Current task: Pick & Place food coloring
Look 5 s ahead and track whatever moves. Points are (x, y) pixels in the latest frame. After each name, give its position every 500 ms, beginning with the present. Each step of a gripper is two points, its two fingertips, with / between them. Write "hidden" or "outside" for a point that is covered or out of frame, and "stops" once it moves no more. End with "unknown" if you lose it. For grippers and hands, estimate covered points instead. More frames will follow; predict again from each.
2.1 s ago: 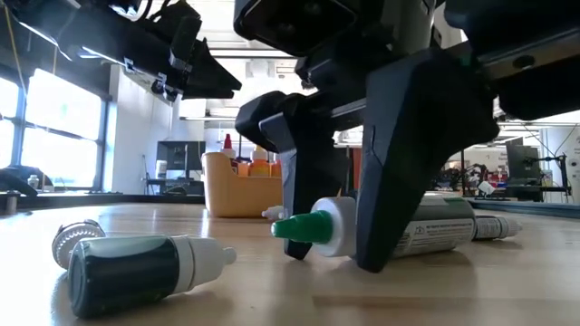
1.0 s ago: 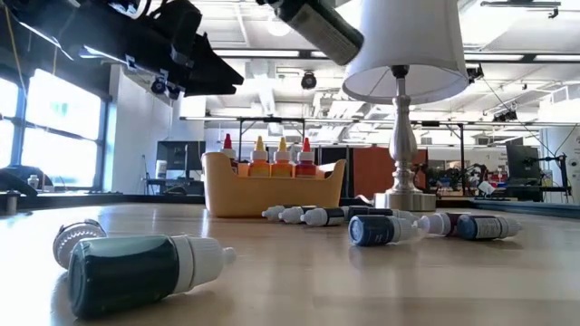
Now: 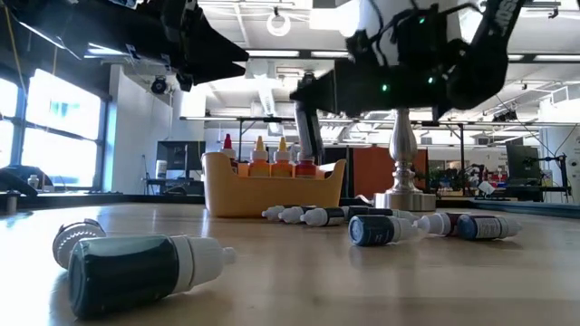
large green-capped food coloring bottle: (308, 136) (309, 157) (309, 169) stops
robot's left gripper: (246, 70)/(249, 57) (245, 73)/(248, 60) (243, 82)/(246, 69) (243, 73)/(240, 52) (216, 27)/outside (212, 31)/outside (212, 32)/outside (212, 32)/outside (210, 39)/(188, 8) outside (133, 57)/(57, 5)
robot's right gripper: (290, 96)/(294, 98) (291, 121)/(293, 122) (299, 59)/(301, 61) outside/(332, 7) (392, 29)/(371, 44) outside/(399, 22) outside/(399, 22) outside/(398, 22) outside/(399, 22) outside/(378, 5) outside

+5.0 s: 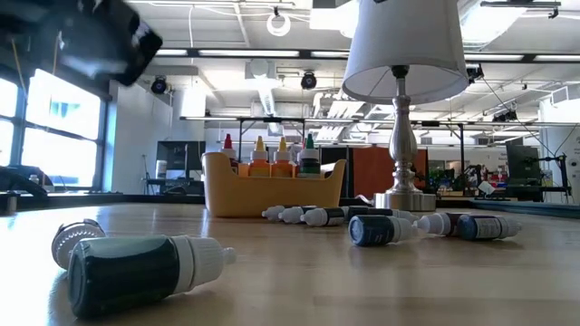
small dark dropper bottle: (79, 244) (79, 244) (92, 241) (157, 224) (227, 168) (254, 154) hidden hidden hidden hidden hidden
small blue dropper bottle: (382, 230) (382, 230) (382, 230) (382, 230) (382, 230) (382, 230) (383, 230) (384, 230) (383, 230) (342, 178) (284, 101)
robot's left gripper: (133, 57)/(57, 5) (117, 175)/outside (144, 249)/(57, 266) (156, 254)/(131, 258) (264, 133)/(264, 136) (258, 167)/(261, 170) (270, 147)/(274, 149) (290, 117)/(295, 116) (290, 117)/(296, 116) (260, 17)/(265, 11) (251, 9)/(255, 2)
robot's right gripper: outside outside outside outside outside outside (355, 3)/(341, 17) (396, 215)/(358, 210) (377, 273)/(357, 262) (317, 211)/(310, 206) (261, 135)/(265, 135)

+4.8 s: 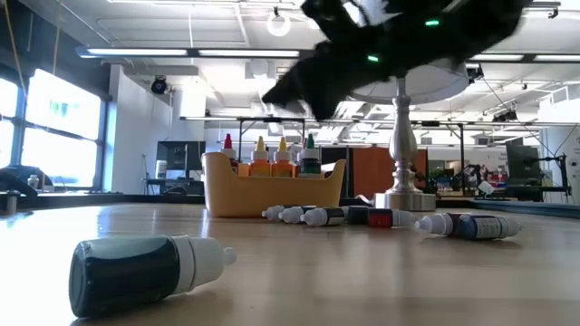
robot's left gripper: outside (249, 20)/(252, 14) (249, 21)/(252, 16) (247, 26)/(249, 20) (252, 46)/(254, 41) (252, 48)/(254, 44) (253, 47)/(255, 42) (253, 47)/(256, 42) stops
robot's right gripper: (266, 100)/(269, 98) (260, 137)/(263, 137) (256, 122)/(261, 123) (392, 163)/(371, 164) (418, 171)/(397, 168) (417, 175)/(397, 174) (436, 225)/(411, 218) (468, 168)/(443, 169) (448, 197)/(429, 196) (449, 196)/(429, 196) (453, 227)/(432, 224)

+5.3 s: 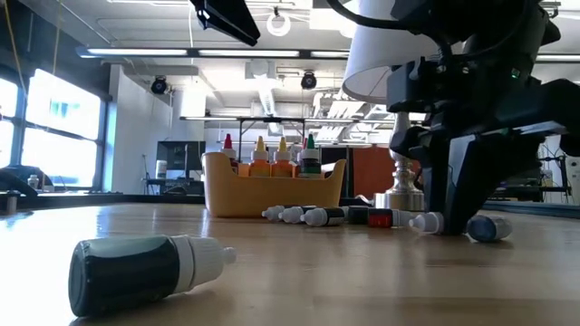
small maroon dropper bottle: (438, 223) (333, 158) (291, 149) hidden hidden hidden hidden hidden hidden hidden hidden
robot's left gripper: (256, 44)/(259, 39) (256, 44)/(259, 39) (250, 38)/(248, 26) (205, 64)/(194, 33) (187, 143)/(181, 121) (192, 186)/(190, 169) (198, 171)/(195, 151) (178, 119)/(153, 74) (234, 131)/(200, 92) (205, 234)/(181, 229) (161, 256)/(121, 267)
robot's right gripper: (449, 231)/(431, 227) (323, 163)/(319, 160) (284, 158)/(286, 156) (284, 158)/(285, 152) (292, 66)/(293, 65) (307, 55)/(308, 49) (305, 50)/(303, 45) (305, 48)/(303, 45) (306, 42)/(301, 41) stops

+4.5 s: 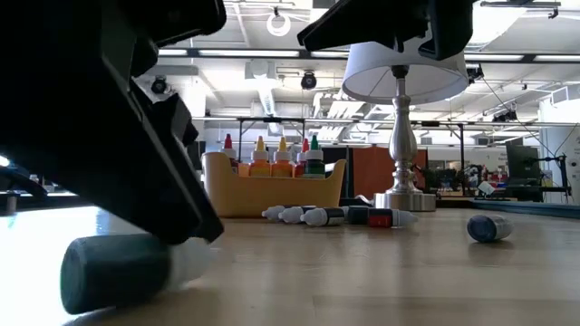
small dark green dropper bottle: (135, 270) hidden hidden (11, 259) (76, 252) (179, 242) (242, 216) (288, 147) (284, 156) (275, 167) hidden
robot's left gripper: (205, 234)/(181, 229) (161, 256)/(121, 267) (63, 138)/outside outside (81, 256)/(1, 280) (169, 245)/(150, 253) (226, 229)/(219, 235) (279, 144)/(279, 147) (278, 154)/(278, 156) (267, 167)/(268, 171) (273, 138)/(276, 138)
robot's right gripper: (306, 42)/(300, 38) (306, 41)/(300, 37) (306, 38)/(299, 34) (304, 31)/(297, 28) (305, 32)/(297, 30) (308, 39)/(300, 37) (392, 131)/(375, 130) (429, 148)/(413, 152) (426, 148)/(411, 151) (385, 134)/(378, 136) (504, 148)/(461, 156)

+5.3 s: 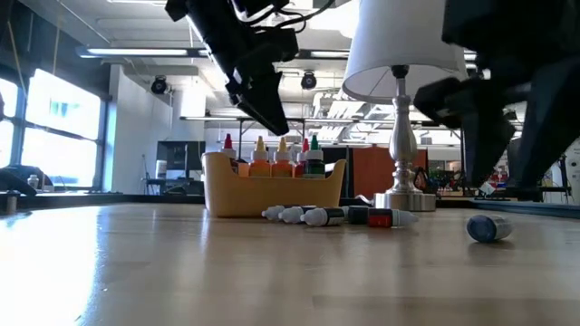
small navy dropper bottle: (489, 228) (564, 228) (523, 226) (520, 226) (493, 207) (392, 153) (295, 116) hidden hidden hidden hidden
small red-labeled dropper bottle: (391, 218) (391, 218) (391, 218) (391, 218) (391, 218) (391, 218) (391, 218) (391, 218) (388, 218) (371, 217) (330, 215)
robot's left gripper: (280, 134)/(285, 133) (288, 130)/(294, 127) (288, 129)/(294, 128) (289, 129)/(295, 127) (291, 128)/(297, 125) (280, 51)/(284, 45) (243, 46)/(243, 41) (192, 43)/(192, 43) (188, 69)/(188, 60) (192, 95)/(192, 86) (192, 95)/(192, 86)
robot's right gripper: (520, 184)/(476, 182) (511, 259)/(478, 251) (478, 142)/(451, 147) (551, 222)/(515, 218) (526, 242)/(498, 237) (348, 90)/(347, 89) (280, 147)/(283, 144) (335, 141)/(332, 140) (386, 204)/(379, 199) (394, 232)/(389, 226) (385, 222)/(380, 219)

